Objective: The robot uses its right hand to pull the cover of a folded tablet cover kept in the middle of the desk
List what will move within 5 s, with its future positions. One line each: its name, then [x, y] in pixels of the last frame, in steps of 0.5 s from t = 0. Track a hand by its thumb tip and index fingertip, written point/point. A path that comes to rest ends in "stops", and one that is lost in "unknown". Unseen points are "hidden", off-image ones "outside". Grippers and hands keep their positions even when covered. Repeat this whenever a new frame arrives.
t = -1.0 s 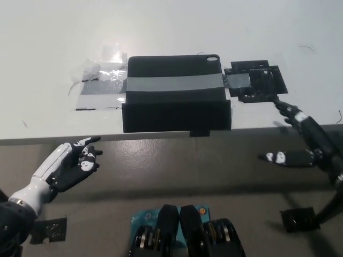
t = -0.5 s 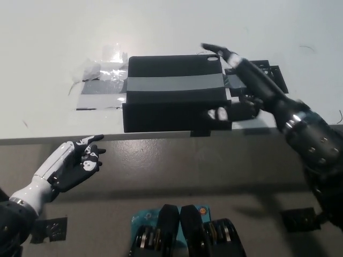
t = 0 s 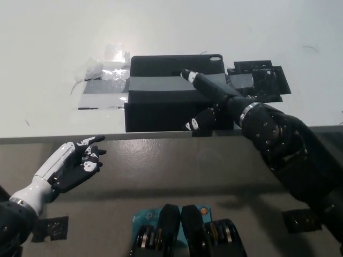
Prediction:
black tablet cover: [176, 94] [176, 94] [176, 94] [176, 94] [173, 98] [177, 108] [178, 107] [177, 108] [175, 108] [178, 110] [178, 110]
left robot hand: [94, 146]/[105, 138] [94, 147]/[104, 138] [95, 147]/[105, 138] [94, 147]/[104, 139] [95, 147]/[105, 138] [94, 146]/[105, 137] [94, 147]/[104, 137] [94, 151]/[104, 142] [94, 154]/[105, 145] [96, 157]/[106, 148] [95, 165]/[106, 156]
right robot hand: [182, 128]/[174, 73] [195, 120]/[178, 69] [168, 146]/[141, 102] [179, 148]/[159, 102] [149, 163]/[139, 111] [163, 190]/[162, 135] [183, 193]/[185, 139] [226, 162]/[243, 105] [280, 160]/[304, 111] [272, 164]/[293, 114] [269, 171]/[289, 119]

